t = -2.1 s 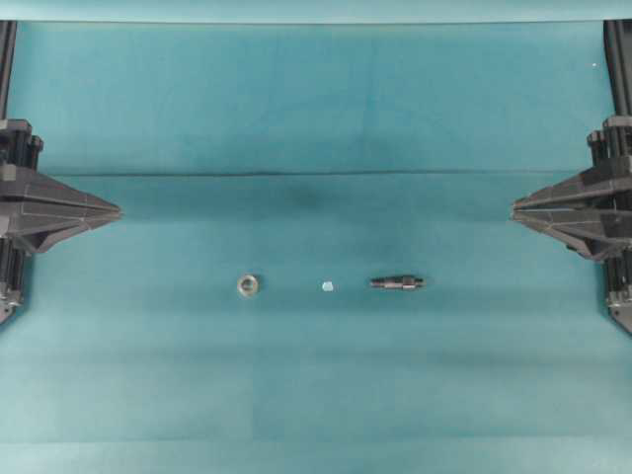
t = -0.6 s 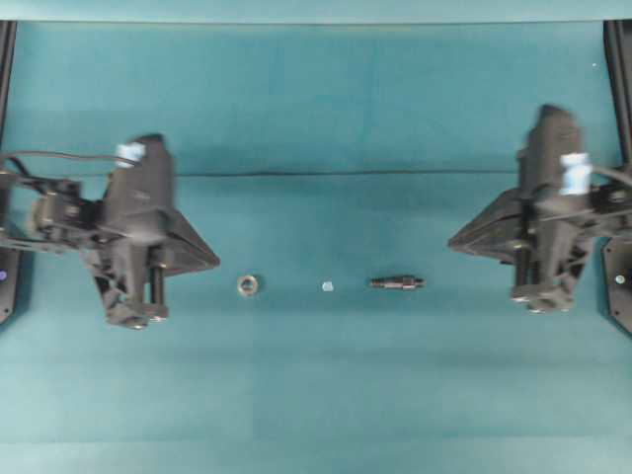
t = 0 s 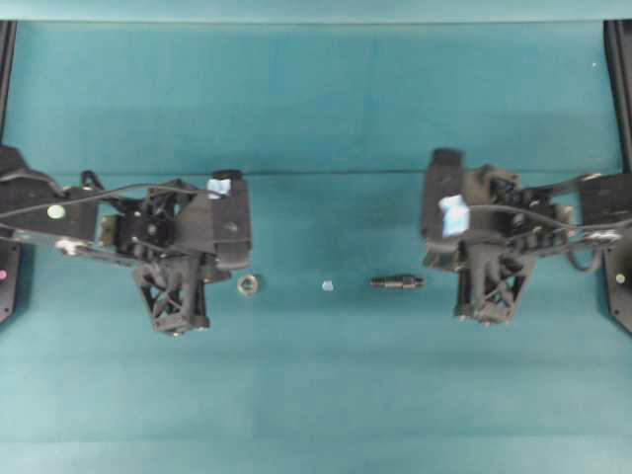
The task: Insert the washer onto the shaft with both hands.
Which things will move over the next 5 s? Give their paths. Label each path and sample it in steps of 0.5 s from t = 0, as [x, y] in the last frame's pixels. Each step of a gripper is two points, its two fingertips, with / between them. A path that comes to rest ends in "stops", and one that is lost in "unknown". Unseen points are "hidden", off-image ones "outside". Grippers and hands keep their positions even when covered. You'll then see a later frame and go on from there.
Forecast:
robot's left gripper: [237, 278]/[237, 280] [247, 274]/[247, 275] [250, 254]/[251, 301] [253, 251]/[255, 310] [259, 257]/[261, 315] [256, 261]/[258, 318] stops
robot's right gripper: [426, 264]/[426, 264] [420, 273]/[420, 273] [409, 299]/[412, 250] [406, 310]/[409, 248] [405, 315]/[407, 255] [410, 317]/[411, 259] [409, 318]/[411, 259] [405, 316]/[406, 258] [407, 307]/[408, 263] [410, 305]/[411, 264] [413, 297]/[414, 265]

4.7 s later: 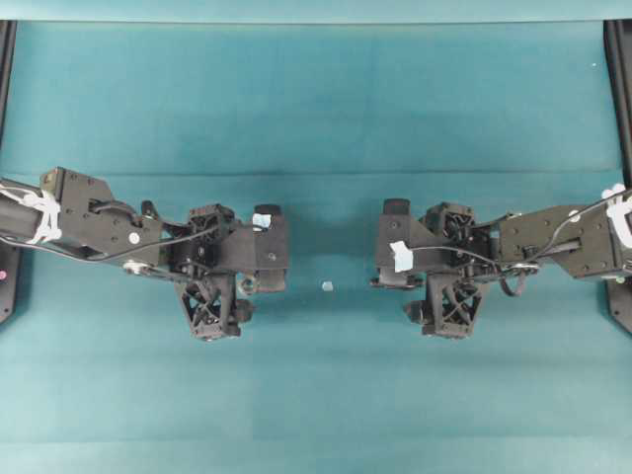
silver metal washer: [248, 285] [248, 285] [250, 285] [259, 270] [268, 254] [280, 243] [297, 237] [314, 231] [327, 228] [333, 229] [337, 231]
dark threaded metal shaft: [397, 282] [397, 282] [397, 279] [390, 270] [382, 260] [373, 252] [362, 246] [351, 240] [344, 236] stops
robot's left gripper: [259, 262]/[260, 318] [260, 271]/[261, 308] [261, 279]/[262, 301] [264, 279]/[263, 301] [276, 246]/[277, 270] [279, 229]/[280, 253] [292, 215]/[293, 240] [312, 214]/[314, 239] [323, 215]/[325, 239] [332, 216]/[334, 241] [336, 220]/[338, 245]
robot's right gripper: [413, 304]/[415, 264] [412, 290]/[413, 270] [412, 279]/[413, 273] [412, 275]/[412, 269] [404, 263]/[404, 257] [389, 255]/[390, 249] [373, 249]/[374, 243] [365, 246]/[366, 240] [361, 243]/[361, 236] stops

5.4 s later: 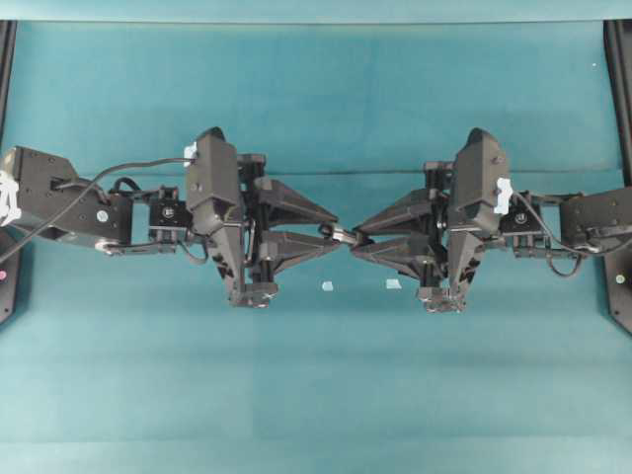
silver metal washer: [338, 234] [338, 238] [336, 241] [335, 244] [333, 248] [334, 249] [335, 248] [334, 247] [334, 245] [335, 249] [336, 254]
dark threaded metal shaft: [347, 237] [348, 240] [347, 243] [345, 245] [342, 249] [338, 250] [335, 249] [335, 247] [334, 244] [334, 248] [335, 254]
robot's left gripper: [337, 228]/[339, 252] [338, 237]/[340, 261] [343, 238]/[344, 262] [337, 244]/[339, 268] [337, 246]/[339, 270] [342, 249]/[343, 273] [344, 249]/[345, 273] [350, 246]/[351, 271] [360, 236]/[362, 298] [357, 232]/[358, 292] [325, 218]/[327, 283]
robot's right gripper: [360, 240]/[360, 234] [361, 242]/[362, 236] [359, 245]/[360, 238] [359, 246]/[359, 240] [352, 249]/[353, 243] [347, 248]/[348, 242] [347, 248]/[348, 242] [348, 249]/[348, 242] [346, 244]/[347, 238] [347, 245]/[348, 239] [348, 256]/[349, 249]

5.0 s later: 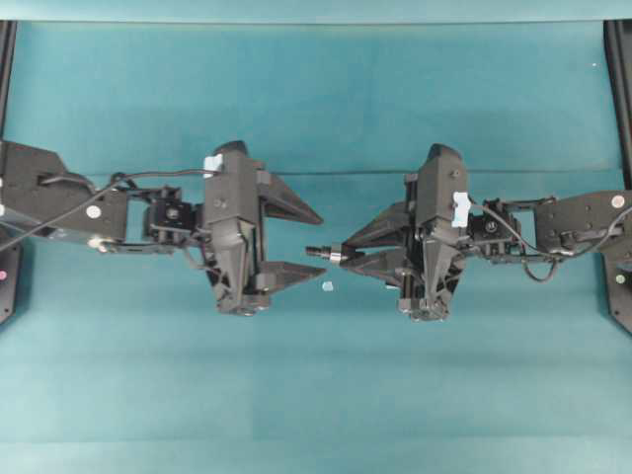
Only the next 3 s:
silver metal washer: [336, 254] [338, 256] [344, 259] [352, 263] [366, 267] stops
dark threaded metal shaft: [335, 254] [338, 256] [344, 259] [352, 262] [365, 266] stops
robot's left gripper: [324, 218]/[326, 283] [304, 223]/[304, 290] [283, 234]/[281, 299] [279, 233]/[278, 299] stops
robot's right gripper: [348, 256]/[349, 249] [351, 258]/[352, 251] [356, 260]/[356, 253] [370, 266]/[370, 259] [379, 268]/[379, 261] stops

